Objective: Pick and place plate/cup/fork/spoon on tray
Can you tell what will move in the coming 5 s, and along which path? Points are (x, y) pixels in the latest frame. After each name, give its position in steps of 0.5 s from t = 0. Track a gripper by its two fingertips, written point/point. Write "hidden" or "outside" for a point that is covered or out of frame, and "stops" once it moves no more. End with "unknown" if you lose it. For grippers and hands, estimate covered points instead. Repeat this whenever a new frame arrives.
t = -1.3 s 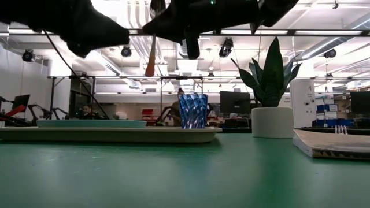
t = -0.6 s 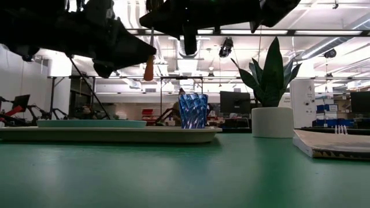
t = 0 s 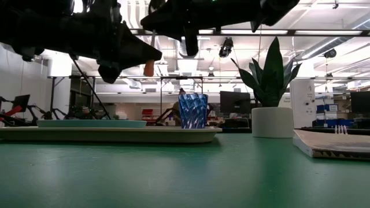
spoon with orange handle: (153, 38) (156, 59) (159, 80) (164, 93) (176, 74) (193, 69) (185, 97) (178, 94) (176, 110) (173, 113) (167, 115)
robot's left gripper: (160, 56)/(160, 55) (156, 76)/(156, 76) (160, 99)/(160, 99) (167, 111)/(167, 111) (173, 100)/(173, 100) (198, 74)/(198, 74) (185, 112)/(185, 112) (180, 98)/(180, 98) (174, 111)/(175, 109) (171, 114)/(174, 110) (160, 111)/(163, 108)
robot's right gripper: (141, 22)/(142, 24) (164, 7)/(168, 18) outside outside outside outside outside stops

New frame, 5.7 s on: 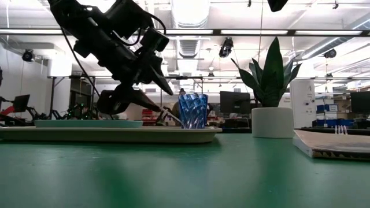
spoon with orange handle: (166, 115) hidden hidden hidden hidden hidden hidden hidden hidden (164, 107) (161, 115)
robot's left gripper: (159, 108)/(170, 94) (145, 99)/(156, 82) (166, 76)/(173, 63) (173, 113)/(174, 112) (174, 130)/(175, 130) (176, 127)/(178, 128) (178, 130)/(180, 130) (180, 136)/(182, 136) (178, 124)/(178, 124) (160, 104)/(161, 104) (160, 116)/(161, 116)

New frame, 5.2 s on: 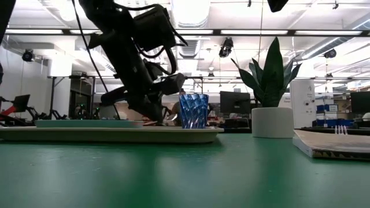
spoon with orange handle: (158, 121) (155, 122) (152, 124) (150, 125) (150, 125) (149, 127) stops
robot's left gripper: (159, 121)/(159, 120) (156, 123)/(156, 123) (150, 128)/(151, 128) (152, 128)/(153, 128) (153, 127)/(154, 127) (152, 127)/(157, 126) (154, 124)/(162, 122) (164, 72)/(169, 68) (157, 26)/(156, 23) (138, 27)/(135, 24) (129, 17)/(126, 13)
robot's right gripper: outside outside outside outside outside outside outside outside (248, 29)/(249, 41) (319, 110)/(324, 109) (336, 128)/(339, 126)

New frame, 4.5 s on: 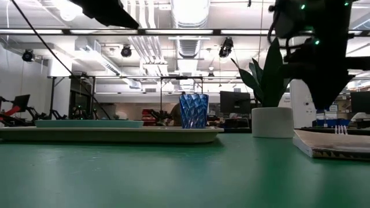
fork with orange handle: (342, 131) (342, 131) (342, 131) (342, 131) (341, 131) (335, 131) (334, 131) (338, 130) (344, 122) (330, 96) (259, 83)
robot's left gripper: (138, 27)/(135, 24) (129, 17)/(126, 13) (131, 22)/(129, 19) (132, 22)/(129, 19) (132, 22)/(129, 19) (132, 22)/(129, 20) (132, 22)/(129, 20) (133, 19)/(131, 17) (137, 10)/(135, 9) (137, 10)/(134, 9) (136, 7)/(132, 6)
robot's right gripper: (319, 110)/(324, 109) (336, 128)/(339, 126) (339, 131)/(342, 131) (334, 136)/(349, 134) (332, 140)/(348, 138) (335, 141)/(341, 141) (346, 141)/(346, 141) (350, 134)/(351, 134) (342, 124)/(342, 124) (354, 103)/(355, 103) (252, 88)/(253, 89)

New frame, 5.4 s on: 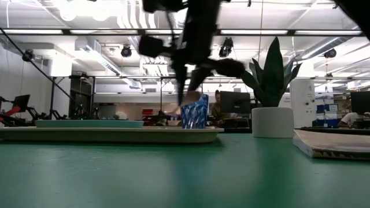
fork with orange handle: (183, 104) (175, 119) (171, 127) hidden hidden hidden hidden hidden hidden hidden hidden
robot's left gripper: outside outside outside outside outside outside outside (90, 16)/(82, 11) (101, 30)/(96, 26) (129, 61)/(127, 59) (130, 108)/(130, 108)
robot's right gripper: (184, 108)/(185, 108) (172, 125)/(173, 125) (174, 126)/(175, 126) (175, 137)/(176, 137) (168, 133)/(176, 134) (160, 96)/(168, 97) (165, 46)/(167, 47) (196, 40)/(196, 41) (228, 41)/(228, 42) (242, 12)/(241, 13) outside/(247, 2)

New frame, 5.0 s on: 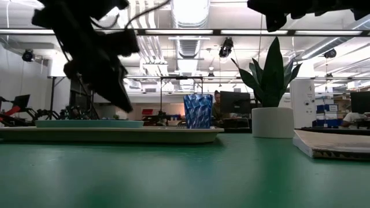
robot's left gripper: (130, 108)/(130, 108) (131, 126)/(131, 126) (128, 129)/(128, 129) (129, 129)/(129, 129) (127, 131)/(127, 131) (128, 137)/(128, 137) (136, 134)/(136, 134) (140, 121)/(140, 121) (122, 44)/(122, 44) (101, 22)/(101, 22) (94, 26)/(94, 26)
robot's right gripper: outside/(247, 2) (249, 6)/(248, 8) (249, 6)/(247, 8) (249, 6)/(247, 8) (249, 7)/(247, 9) (249, 7)/(247, 9) (249, 7)/(247, 9) (250, 12)/(249, 14) (267, 20)/(265, 21) (264, 40)/(263, 41) (274, 26)/(273, 27)

